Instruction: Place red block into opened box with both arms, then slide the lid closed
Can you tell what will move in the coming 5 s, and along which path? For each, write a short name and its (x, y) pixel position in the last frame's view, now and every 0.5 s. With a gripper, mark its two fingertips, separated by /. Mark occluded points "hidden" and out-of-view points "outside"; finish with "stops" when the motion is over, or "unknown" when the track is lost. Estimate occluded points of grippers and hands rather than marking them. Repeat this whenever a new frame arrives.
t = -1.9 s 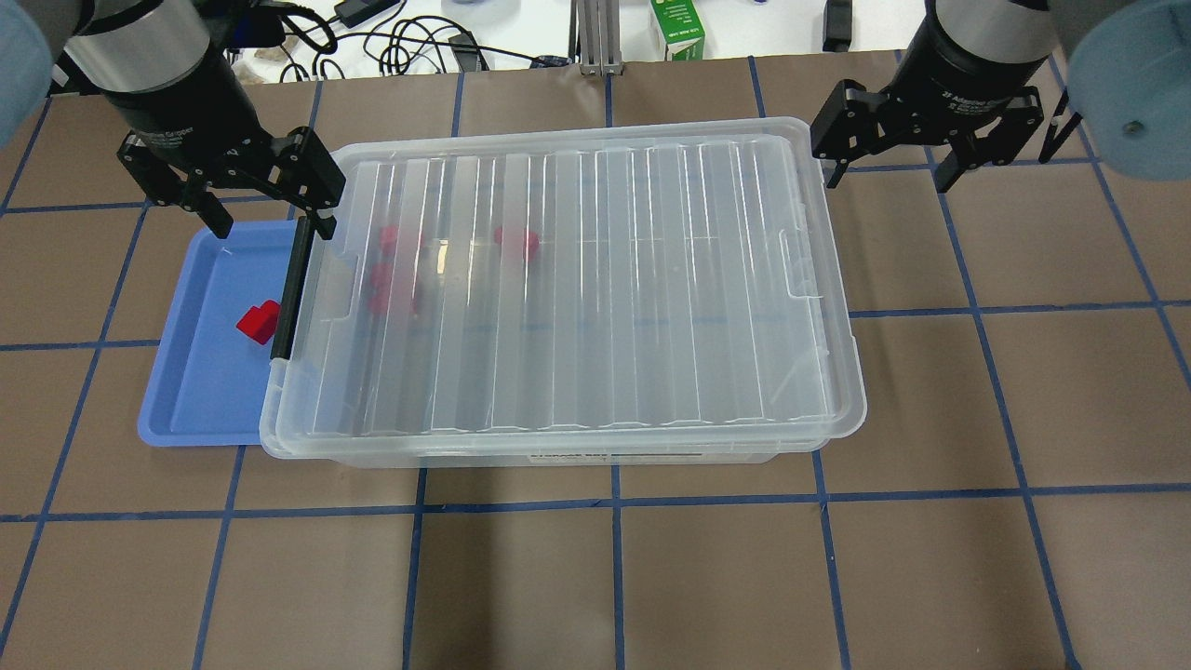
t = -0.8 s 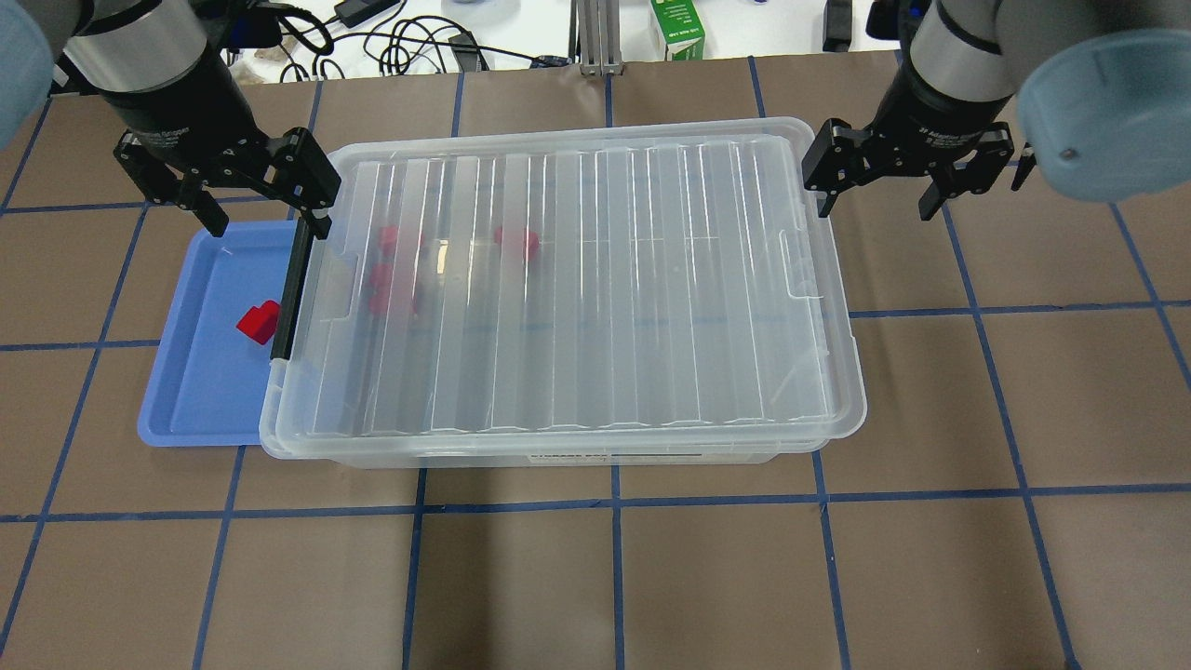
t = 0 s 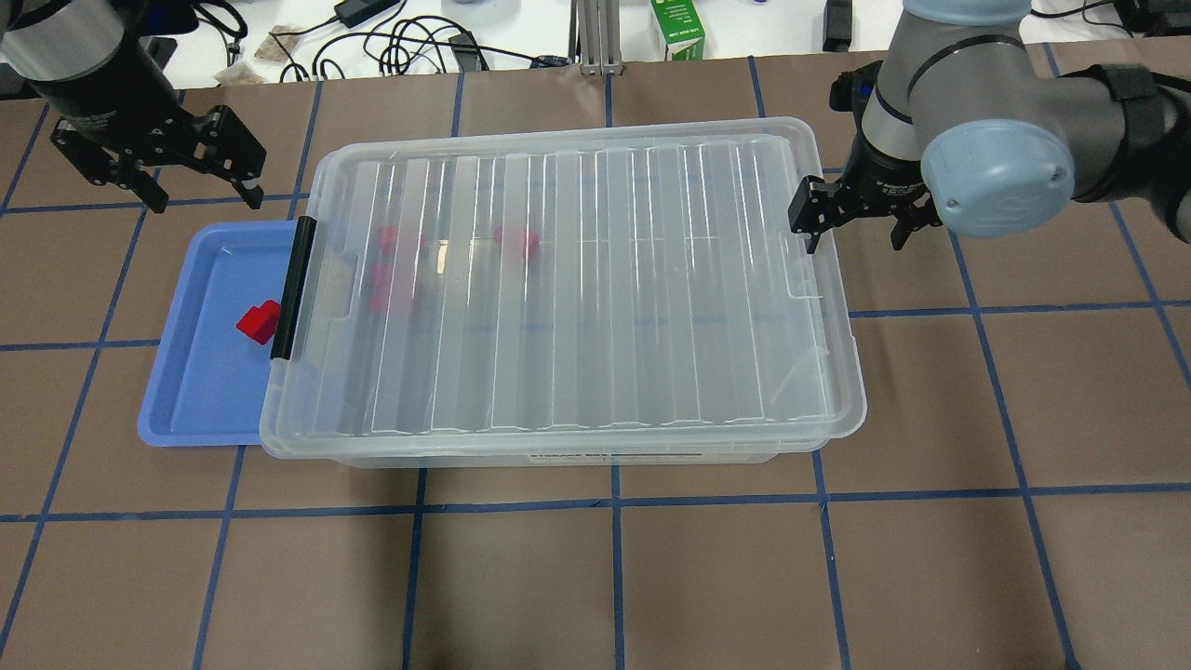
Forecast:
clear plastic lid: (571, 289) (590, 286) (624, 285) (667, 283) (710, 281) (744, 282) (769, 284) (780, 285) (786, 286) stops
red block: (259, 322) (259, 322) (259, 322) (259, 322) (259, 322) (258, 322) (257, 322) (255, 318) (232, 272) (204, 206) (269, 200)
robot's left gripper: (171, 207)/(259, 203) (102, 217)/(179, 221) (110, 238)/(176, 245) (161, 268)/(221, 279) (202, 298)/(258, 309) (221, 314)/(273, 327) (228, 318)/(277, 331) (248, 324)/(267, 329) (228, 279)/(248, 284) (194, 208)/(220, 211) (271, 205)/(301, 205)
robot's right gripper: (814, 244)/(893, 242) (833, 242)/(912, 238) (867, 235)/(946, 229) (909, 233)/(989, 223) (957, 233)/(1037, 221) (993, 233)/(1075, 219) (1020, 236)/(1102, 220) (1033, 238)/(1115, 222) (1039, 239)/(1121, 223) (1043, 237)/(1125, 221) (1060, 212)/(1147, 195)

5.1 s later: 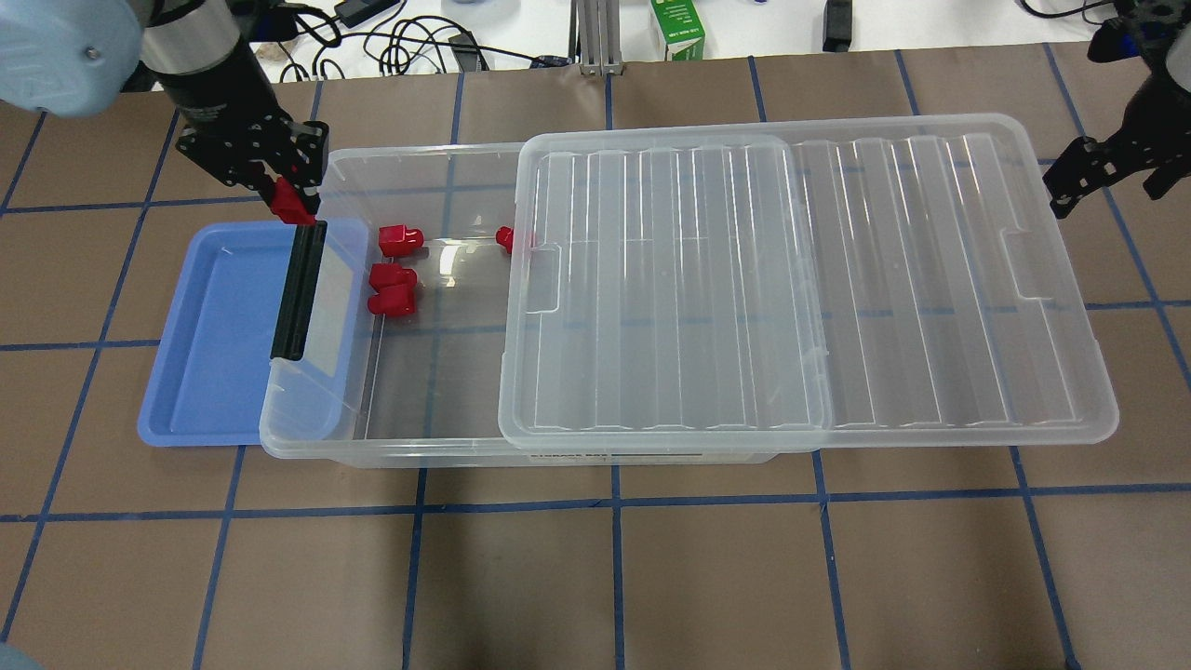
red block: (290, 201) (371, 253) (401, 287) (417, 301) (428, 316) (435, 329) stops
robot's left gripper: (297, 216)/(327, 215) (366, 263)/(393, 261) (401, 303)/(427, 300) (414, 309)/(439, 307) (424, 324)/(447, 322) (429, 338)/(452, 336) (426, 341)/(456, 338) (405, 322)/(462, 317) (378, 279)/(445, 272) (326, 238)/(403, 232) (300, 243)/(386, 235)
robot's right gripper: (1068, 203)/(1157, 186) (1117, 176)/outside (1099, 163)/outside (932, 151)/(1038, 155) (848, 158)/(950, 159) (847, 158)/(948, 159) (846, 160)/(948, 160) (845, 159)/(947, 160) (845, 159)/(947, 160) (846, 159)/(947, 160) (860, 159)/(961, 158)

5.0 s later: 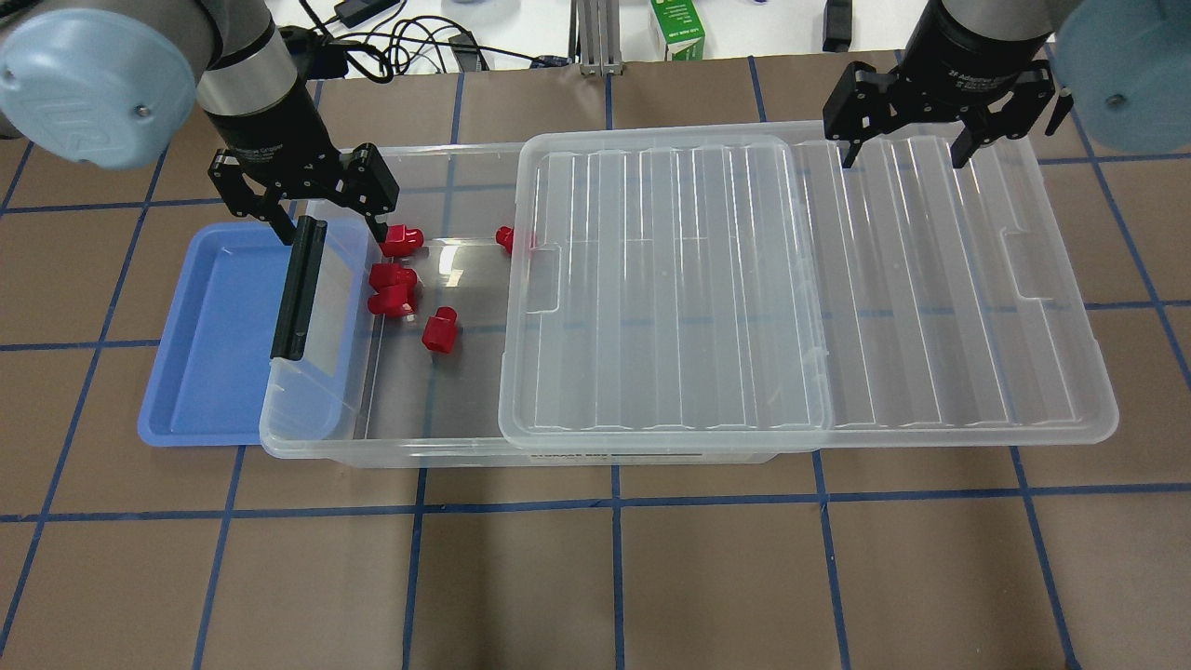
clear plastic lid: (793, 285) (793, 285) (793, 285) (793, 285) (793, 285) (793, 285) (780, 285) (762, 285) (724, 283) (645, 286) (593, 289)
robot's left gripper: (300, 242)/(386, 235) (282, 260)/(372, 254) stops
robot's right gripper: (860, 159)/(961, 158) (896, 149)/(999, 149) (990, 141)/(1095, 132) (1137, 164)/outside (1170, 222)/outside (1116, 268)/outside (1089, 279)/(1171, 273) (1039, 275)/(1120, 270) (981, 267)/(1063, 263) (919, 257)/(1001, 256) (864, 255)/(946, 254)

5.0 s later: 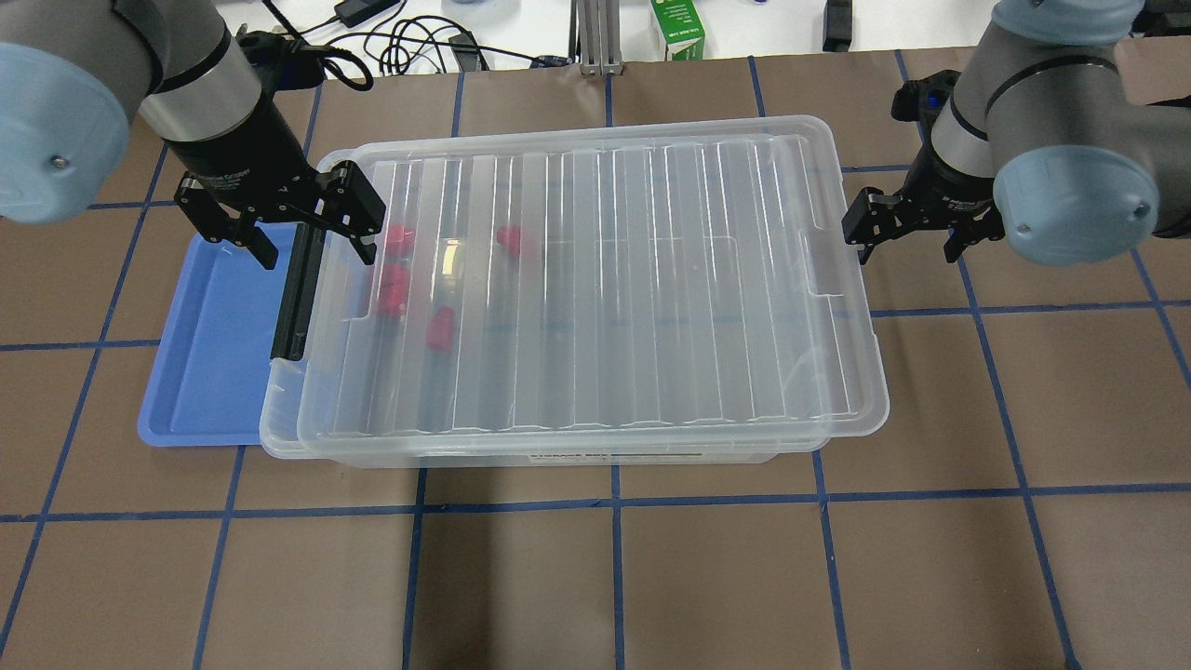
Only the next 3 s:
robot's right gripper: (864, 255)/(946, 254) (851, 252)/(932, 249) (844, 247)/(925, 242) (861, 208)/(947, 202) (898, 164)/(999, 158) (865, 152)/(967, 156) (821, 167)/(922, 175)

